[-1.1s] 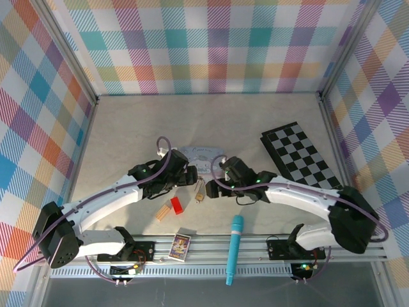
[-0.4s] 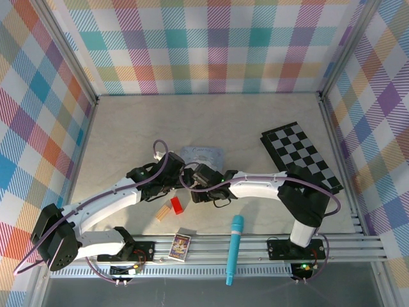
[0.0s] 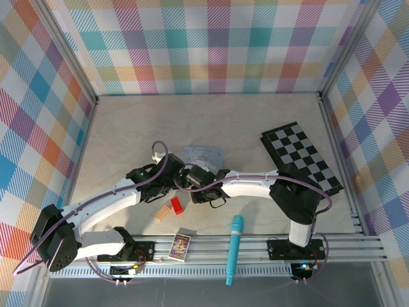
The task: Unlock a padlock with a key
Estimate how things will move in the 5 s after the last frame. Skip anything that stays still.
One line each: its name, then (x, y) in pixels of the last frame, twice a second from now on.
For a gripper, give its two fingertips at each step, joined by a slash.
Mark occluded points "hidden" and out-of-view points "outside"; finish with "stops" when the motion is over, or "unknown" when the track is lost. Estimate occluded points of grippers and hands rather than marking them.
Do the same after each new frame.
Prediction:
light blue tin box: (202, 161) (202, 161) (202, 161) (204, 160) (206, 160) (212, 160) (218, 160) (220, 165) (224, 163) (222, 160) (222, 159)
brass padlock: hidden hidden hidden hidden (206, 189) (212, 188) (222, 187) (228, 192) (230, 192) (231, 188) (231, 187)
robot's left gripper: (163, 177)/(187, 175) (160, 175)/(184, 173) (160, 176)/(183, 174) (162, 170)/(186, 171) (179, 162)/(199, 171) (192, 165)/(204, 177) (202, 173)/(211, 183) (215, 161)/(224, 174) (218, 168)/(222, 177) (220, 168)/(224, 175) (220, 168)/(224, 174)
robot's right gripper: (197, 193)/(205, 191) (198, 192)/(205, 191) (198, 194)/(204, 193) (204, 193)/(207, 193) (205, 190)/(207, 190) (211, 188)/(213, 188) (221, 189)/(222, 189) (228, 194)/(230, 194) (228, 193)/(230, 193) (231, 186)/(232, 187) (232, 185)/(233, 186)

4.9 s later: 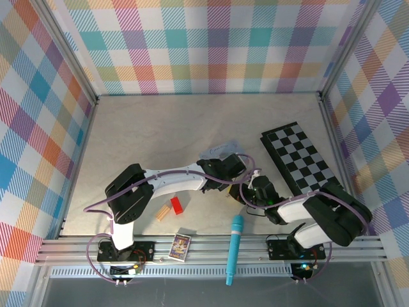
light blue tin box: (222, 159) (223, 158) (222, 157) (220, 156) (207, 155) (200, 155) stops
brass padlock: (231, 187) (233, 186) (234, 184) (235, 182) stops
robot's left gripper: (220, 168)/(224, 174) (221, 167)/(225, 173) (221, 167)/(225, 173) (220, 165)/(225, 172) (200, 159)/(211, 170) (193, 156)/(206, 171) (186, 156)/(203, 171) (170, 150)/(193, 157) (134, 146)/(158, 148) (122, 158)/(144, 156) (130, 151)/(151, 150)
robot's right gripper: (232, 185)/(233, 186) (232, 180)/(233, 181) (235, 176)/(236, 177) (235, 174)/(236, 176) (233, 178)/(234, 179) (234, 182)/(238, 184) (239, 186)/(247, 188) (240, 175)/(259, 178) (258, 149)/(281, 149) (271, 155)/(294, 154) (274, 150)/(296, 150)

